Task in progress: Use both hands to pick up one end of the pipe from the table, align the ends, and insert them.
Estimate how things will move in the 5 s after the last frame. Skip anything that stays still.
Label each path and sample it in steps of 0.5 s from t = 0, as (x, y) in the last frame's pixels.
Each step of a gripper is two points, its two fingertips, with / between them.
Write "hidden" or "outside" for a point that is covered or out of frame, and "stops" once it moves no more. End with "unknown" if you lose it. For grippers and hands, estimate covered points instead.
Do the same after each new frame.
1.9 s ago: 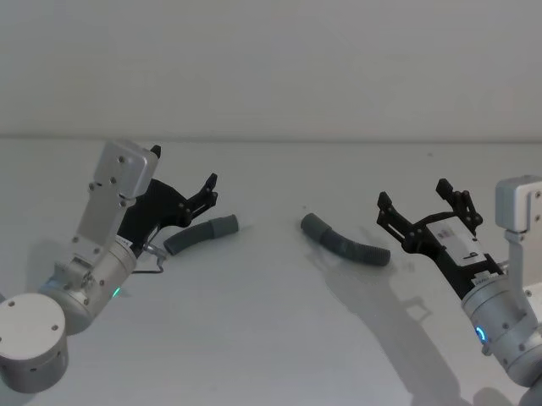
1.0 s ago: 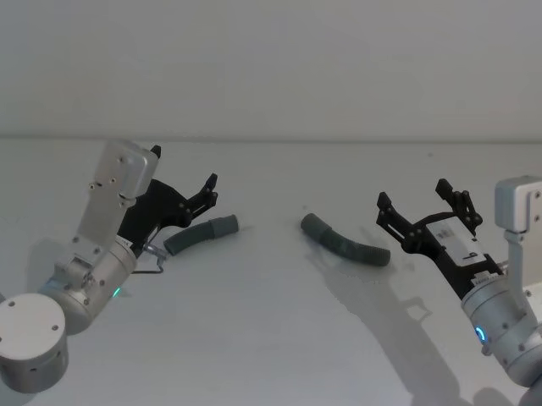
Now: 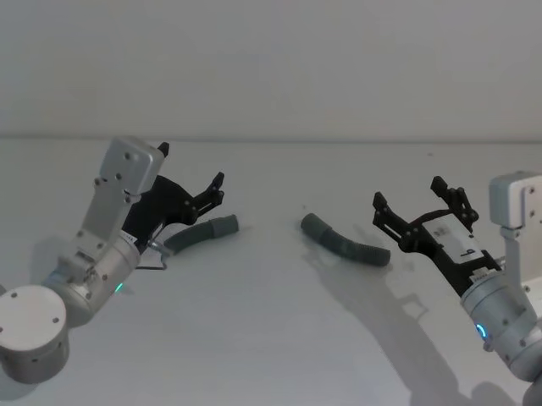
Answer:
robot's left gripper: (168, 146)/(220, 177) (200, 140)/(246, 176) (190, 151)/(231, 186) (181, 170)/(219, 204) (196, 193)/(228, 229) (189, 211)/(220, 245) (190, 214)/(221, 248) (190, 215)/(222, 248) (188, 220)/(221, 252) (187, 223)/(220, 255) (182, 227)/(216, 257)
robot's right gripper: (377, 198)/(433, 181) (355, 199)/(404, 170) (344, 207)/(384, 174) (340, 208)/(376, 177) (336, 218)/(371, 188) (328, 233)/(362, 204) (324, 243)/(358, 216) (323, 249)/(357, 221) (319, 252)/(352, 225) (318, 255)/(350, 228) (316, 257)/(349, 231)

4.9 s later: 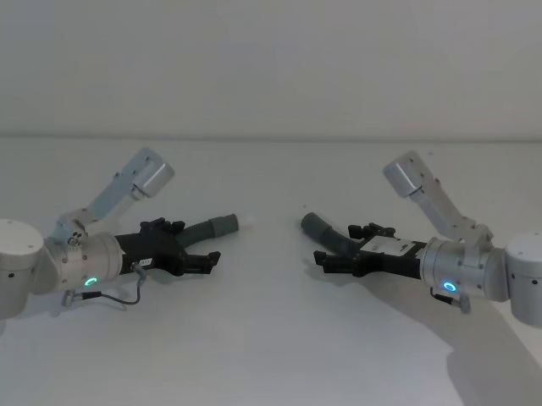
gray corrugated hose: (343, 244) (343, 244) (342, 245) (340, 247) (337, 248) (337, 248) (337, 248) (337, 248) (337, 248) (336, 250) (334, 251)
robot's left gripper: (183, 226)/(217, 257) (180, 231)/(214, 261) (183, 234)/(210, 259) (185, 237)/(206, 256) (186, 239)/(204, 255) (188, 241)/(202, 253) stops
robot's right gripper: (317, 257)/(349, 230) (315, 258)/(347, 233) (317, 255)/(343, 235) (325, 248)/(336, 240) (327, 248)/(335, 241) (327, 248)/(335, 241) (327, 248)/(335, 241) (327, 248)/(335, 241) (327, 248)/(335, 241) (327, 248)/(335, 241) (323, 253)/(332, 246)

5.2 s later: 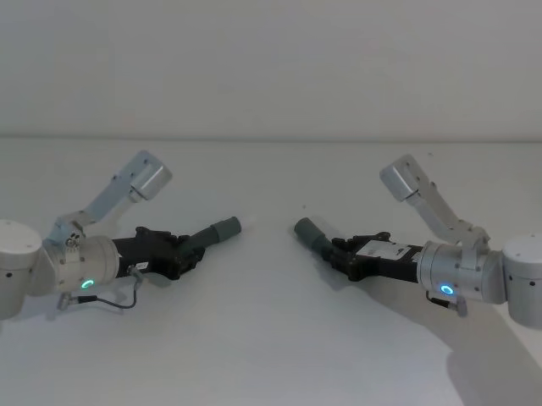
gray hose with white connector: (211, 236) (211, 236) (211, 236) (214, 232) (229, 217) (242, 208) (246, 222) (242, 234) (240, 239) stops
gray corrugated hose: (334, 252) (335, 251) (335, 250) (339, 247) (352, 235) (364, 223) (365, 217) (365, 232) (371, 270) (379, 301) (364, 285)
robot's left gripper: (189, 242)/(200, 252) (189, 242)/(200, 252) (189, 242)/(200, 252) (190, 237)/(201, 248) (205, 214)/(215, 227) (220, 203)/(226, 219) (225, 211)/(226, 230) (223, 220)/(221, 240) (222, 224)/(218, 244) stops
robot's right gripper: (324, 252)/(332, 245) (325, 251)/(333, 244) (325, 251)/(333, 244) (327, 249)/(336, 242) (344, 239)/(354, 231) (357, 225)/(366, 215) (359, 222)/(366, 209) (359, 239)/(362, 224) (368, 277)/(367, 262) (384, 315)/(379, 299) (373, 306)/(370, 289)

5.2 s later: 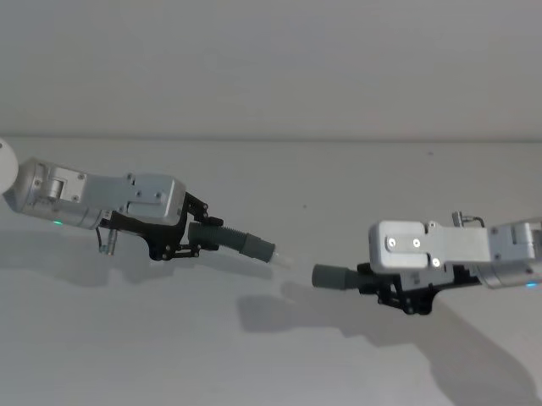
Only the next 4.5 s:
gray corrugated hose: (358, 278) (347, 253) (349, 254) (345, 259) (342, 263) (339, 267) (336, 268) (334, 269) (333, 267) (332, 259)
robot's right gripper: (364, 290)/(362, 272) (348, 263)/(349, 246) (350, 264)/(350, 248) (347, 267)/(347, 250) (345, 276)/(344, 260) (340, 279)/(339, 262) (338, 280)/(337, 264) (336, 281)/(336, 265) (333, 277)/(333, 260) (332, 267)/(333, 251)

